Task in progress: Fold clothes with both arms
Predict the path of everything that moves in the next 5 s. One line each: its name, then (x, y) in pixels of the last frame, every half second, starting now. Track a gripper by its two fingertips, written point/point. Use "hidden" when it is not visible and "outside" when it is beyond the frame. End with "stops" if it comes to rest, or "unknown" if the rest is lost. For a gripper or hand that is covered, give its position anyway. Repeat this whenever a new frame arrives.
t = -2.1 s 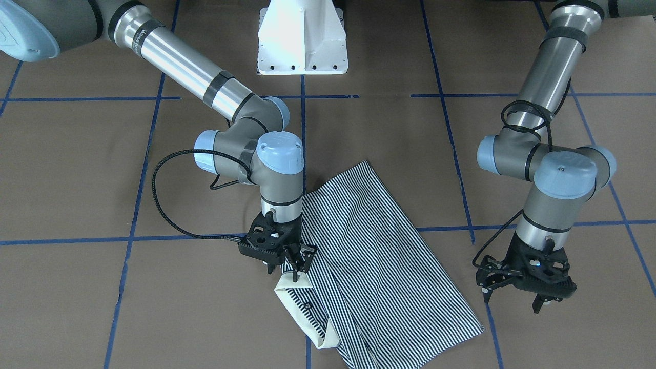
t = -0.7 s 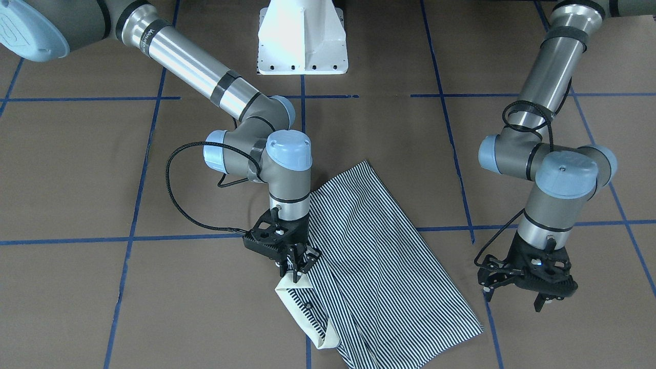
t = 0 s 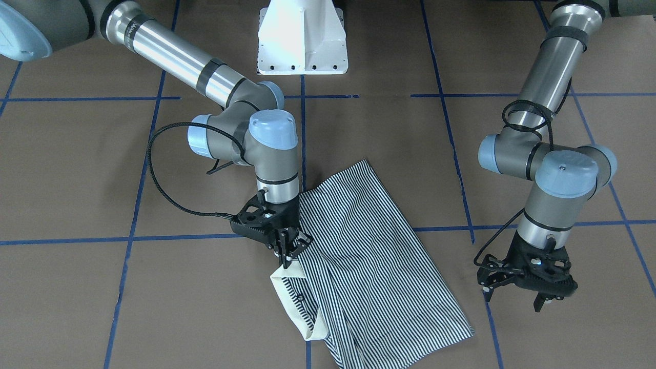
striped shirt with white collar: (371, 274) (346, 263) (321, 252) (299, 243) stops
robot's right gripper: (289, 267)/(287, 267) (243, 227)/(241, 227) (234, 202)/(229, 201) (252, 183)/(219, 182) (261, 157)/(224, 161) (267, 145)/(236, 150) (259, 149)/(247, 152) (261, 150)/(249, 153) (262, 151)/(250, 154) (263, 154)/(256, 156) (260, 156)/(256, 157)

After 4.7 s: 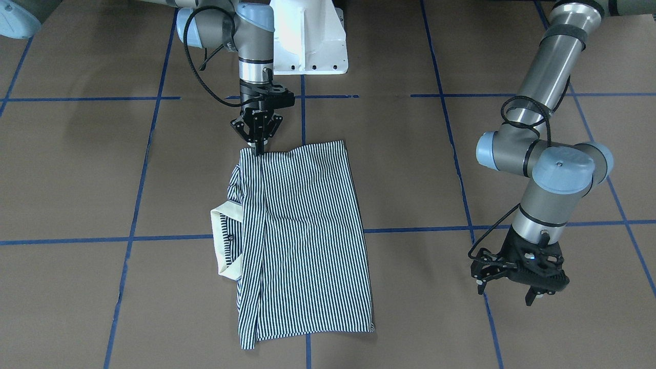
robot's left gripper: (525, 307)/(480, 295) (526, 307)/(480, 295) (525, 307)/(480, 295) (525, 307)/(480, 295) (525, 307)/(479, 295) (523, 307)/(478, 295) (517, 305)/(473, 292) (509, 299)/(466, 284) (502, 297)/(459, 281) stops
robot's right gripper: (261, 155)/(257, 156) (258, 156)/(257, 157) (236, 159)/(236, 159) (208, 157)/(207, 157) (217, 151)/(199, 153) (237, 152)/(198, 159) (248, 159)/(214, 166) (238, 164)/(219, 169) (230, 165)/(217, 168) (226, 168)/(219, 170) (230, 178)/(222, 180)

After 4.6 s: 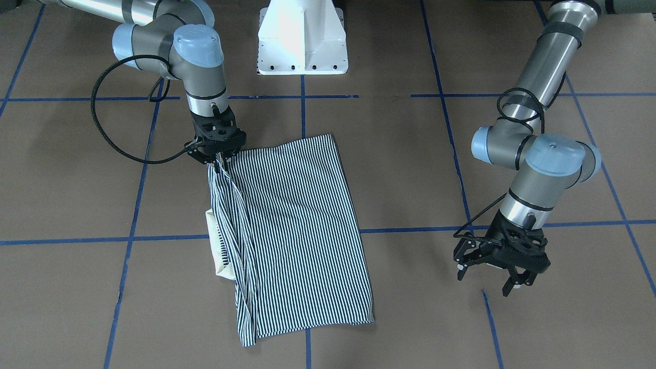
robot's left gripper: (501, 297)/(459, 281) (501, 297)/(458, 281) (501, 296)/(458, 281) (500, 296)/(458, 281) (499, 296)/(457, 281) (498, 296)/(455, 280) (462, 269)/(423, 253) (392, 180)/(357, 167) (351, 132)/(324, 128) (339, 133)/(323, 134) (336, 137)/(321, 137)
robot's right gripper: (226, 170)/(219, 172) (230, 178)/(223, 180) (228, 180)/(227, 180) (223, 181)/(223, 181) (206, 178)/(205, 178) (216, 173)/(194, 177) (212, 172)/(174, 182) (192, 165)/(158, 175) (183, 170)/(153, 175) stops

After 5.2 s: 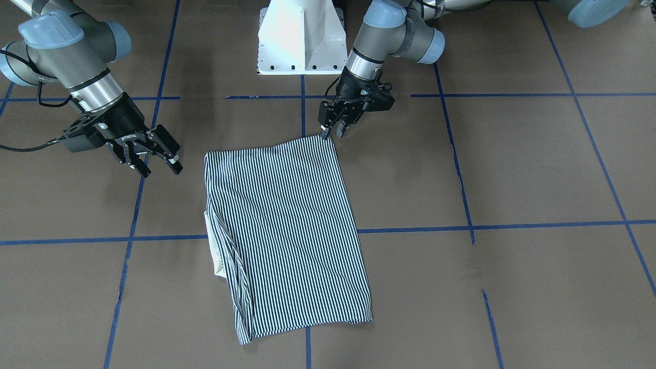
robot's left gripper: (336, 138)/(321, 138) (334, 140)/(319, 141) (332, 144)/(317, 145) (332, 145)/(317, 146) (331, 145)/(316, 146) (331, 145)/(317, 146) (330, 146)/(318, 147) (324, 146)/(322, 146) (322, 146)/(322, 146) (324, 148)/(323, 148) (325, 151)/(325, 151)
robot's right gripper: (180, 173)/(150, 177) (179, 174)/(149, 177) (178, 174)/(149, 178) (178, 175)/(148, 178) (178, 175)/(148, 178) (178, 175)/(148, 178) (178, 175)/(148, 178) (178, 175)/(149, 178) (185, 179)/(160, 176) (219, 173)/(197, 165) (241, 156)/(219, 148)

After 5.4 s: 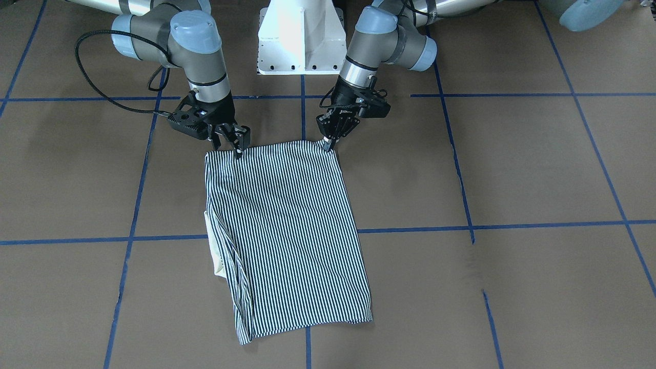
striped shirt with white collar: (287, 238) (287, 238) (287, 238) (287, 238) (287, 238) (287, 238) (287, 238) (287, 238) (288, 239) (286, 229) (281, 214)
robot's left gripper: (325, 151)/(325, 151) (325, 151)/(325, 151) (325, 151)/(324, 151) (323, 149)/(323, 149) (321, 146)/(321, 146) (321, 146)/(321, 146) (322, 148)/(322, 148) (322, 148)/(322, 148) (322, 148)/(322, 148) (322, 145)/(321, 145) (315, 103)/(315, 103)
robot's right gripper: (239, 159)/(219, 150) (245, 167)/(225, 159) (246, 169)/(227, 161) (246, 169)/(227, 161) (246, 168)/(227, 161) (246, 168)/(228, 161) (245, 169)/(228, 162) (242, 168)/(231, 163) (238, 165)/(237, 165) (241, 153)/(240, 153) (234, 103)/(233, 103)

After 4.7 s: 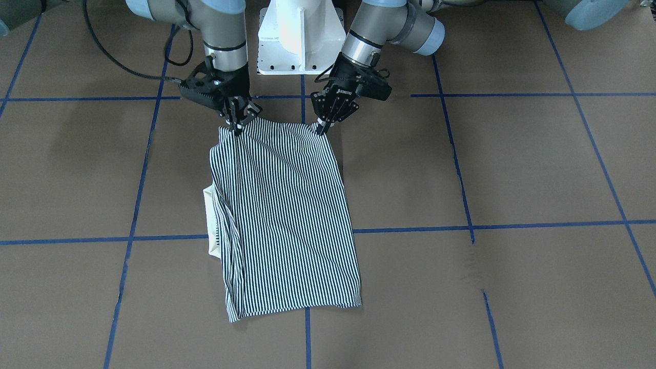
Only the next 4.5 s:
striped shirt with white collar: (283, 218) (279, 210) (276, 201) (273, 195) (272, 203) (272, 211) (272, 216) stops
robot's left gripper: (318, 136)/(318, 136) (317, 84)/(317, 84) (322, 112)/(322, 112) (326, 167)/(326, 167) (333, 217)/(332, 217) (344, 240)/(344, 240) (352, 233)/(335, 233) (379, 220)/(342, 212) stops
robot's right gripper: (238, 133)/(237, 132) (230, 94)/(229, 93) (219, 111)/(218, 110) (215, 162)/(213, 162) (234, 213)/(233, 212) (232, 228)/(231, 228) (235, 235)/(223, 230) (268, 229)/(232, 219) (275, 203)/(236, 195) (253, 178)/(215, 174)

